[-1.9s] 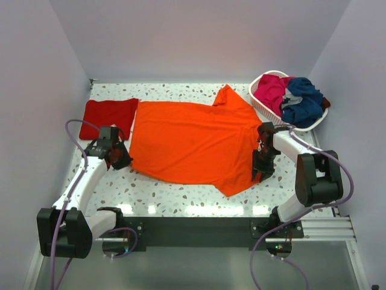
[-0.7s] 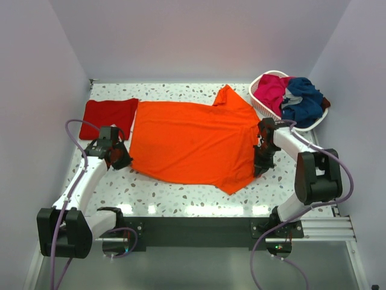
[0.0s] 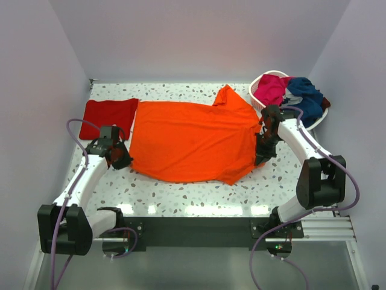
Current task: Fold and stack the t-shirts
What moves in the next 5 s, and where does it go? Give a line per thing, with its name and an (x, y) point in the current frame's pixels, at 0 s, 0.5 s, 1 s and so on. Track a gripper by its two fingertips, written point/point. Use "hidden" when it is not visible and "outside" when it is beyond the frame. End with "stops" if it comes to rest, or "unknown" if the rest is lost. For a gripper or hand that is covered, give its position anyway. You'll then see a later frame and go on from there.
robot's left gripper: (131, 164)/(131, 164) (131, 159)/(131, 159) (132, 156)/(132, 156) (134, 158)/(134, 158) (134, 159)/(134, 159) (134, 159)/(134, 159) (134, 160)/(134, 159) (134, 160)/(134, 160) (133, 159)/(133, 158) (131, 157)/(131, 157) (127, 162)/(127, 162)
robot's right gripper: (256, 164)/(256, 164) (253, 151)/(253, 151) (256, 155)/(257, 155) (255, 173)/(256, 173) (252, 173)/(256, 174) (251, 178)/(260, 180) (253, 178)/(260, 180) (256, 179)/(256, 179) (258, 171)/(258, 171) (258, 167)/(258, 167) (260, 171)/(260, 171)

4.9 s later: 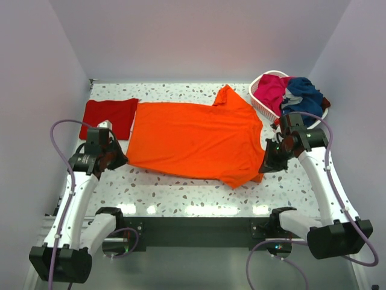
orange t-shirt: (200, 140) (201, 142) (202, 137) (202, 132) stops
robot's left gripper: (127, 160)/(128, 160) (129, 162)/(129, 162) (135, 136)/(135, 136) (129, 133)/(129, 133) (130, 133)/(134, 131) (124, 147)/(139, 140) (124, 156)/(136, 151) (129, 158)/(133, 156) (131, 159)/(131, 159) (125, 159)/(125, 159) (122, 159)/(122, 159)
robot's right gripper: (260, 171)/(260, 171) (256, 168)/(256, 168) (250, 145)/(250, 145) (247, 130)/(247, 130) (245, 125)/(247, 126) (240, 133)/(255, 138) (239, 146)/(253, 150) (240, 151)/(252, 154) (244, 159)/(249, 161) (250, 161)/(250, 161) (259, 158)/(259, 158)

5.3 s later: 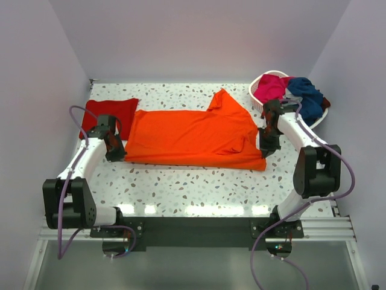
robot's left gripper: (122, 160)/(122, 160) (113, 167)/(127, 161) (126, 154)/(141, 149) (130, 142)/(145, 137) (132, 144)/(145, 140) (133, 142)/(143, 139) (136, 147)/(142, 145) (139, 145)/(139, 145) stops
robot's right gripper: (264, 157)/(264, 157) (252, 148)/(265, 147) (229, 142)/(241, 142) (227, 148)/(239, 148) (227, 149)/(239, 148) (227, 152)/(239, 151) (226, 152)/(239, 152) (224, 153)/(237, 152) (229, 152)/(233, 152) (228, 151)/(235, 150) (227, 147)/(234, 147)

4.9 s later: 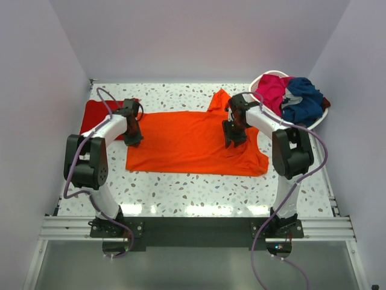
robot's left gripper: (137, 146)/(137, 146) (136, 146)/(137, 146) (136, 145)/(140, 144) (138, 146)/(138, 146) (132, 139)/(132, 139) (128, 140)/(128, 140) (122, 138)/(138, 134) (134, 162)/(152, 155) stops
robot's right gripper: (227, 147)/(234, 146) (228, 149)/(233, 149) (228, 149)/(233, 149) (230, 149)/(230, 149) (229, 141)/(229, 141) (226, 132)/(226, 132) (224, 136)/(240, 135) (242, 155)/(258, 158) (240, 159)/(253, 161) (244, 164)/(251, 165) (251, 165)/(251, 165)

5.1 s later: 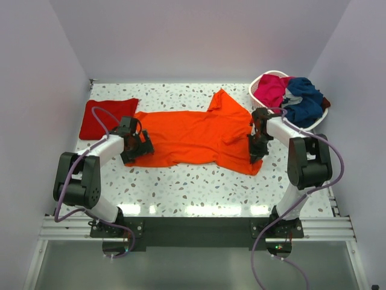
orange t-shirt: (199, 136) (200, 137) (198, 137) (198, 137) (198, 138) (200, 150) (201, 161) (201, 161) (202, 162) (203, 164) (204, 166)
robot's left gripper: (134, 162)/(152, 155) (130, 161)/(149, 154) (131, 154)/(150, 149) (136, 153)/(155, 148) (136, 155)/(155, 151) (136, 163)/(154, 158) (137, 155)/(155, 149) (140, 150)/(159, 146) (139, 153)/(157, 148) (139, 158)/(157, 152) (139, 132)/(158, 127)
robot's right gripper: (251, 163)/(251, 163) (258, 158)/(260, 158) (248, 146)/(260, 146) (228, 148)/(239, 149) (227, 153)/(238, 156) (233, 173)/(244, 176) (239, 154)/(252, 156) (232, 152)/(245, 153) (234, 157)/(247, 158) (237, 163)/(250, 165) (232, 127)/(244, 128)

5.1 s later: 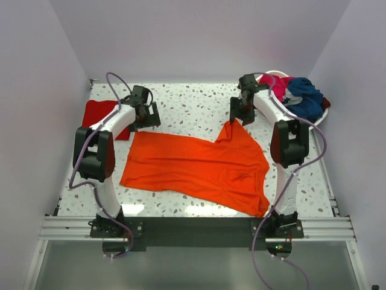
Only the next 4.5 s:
orange t-shirt: (204, 167) (204, 167) (204, 167) (204, 167) (204, 167) (204, 167) (204, 167) (203, 168) (202, 171) (203, 177)
robot's left gripper: (138, 130)/(157, 126) (134, 132)/(153, 129) (132, 134)/(150, 131) (132, 134)/(146, 131) (132, 132)/(142, 129) (136, 132)/(139, 131) (138, 130)/(138, 130) (137, 121)/(137, 121) (134, 129)/(134, 129) (129, 138)/(129, 138)
robot's right gripper: (231, 124)/(242, 125) (230, 119)/(241, 120) (233, 118)/(235, 119) (234, 120)/(234, 121) (234, 124)/(234, 124) (234, 126)/(235, 126) (239, 128)/(239, 128) (248, 132)/(248, 132) (252, 152)/(252, 152) (258, 165)/(258, 165)

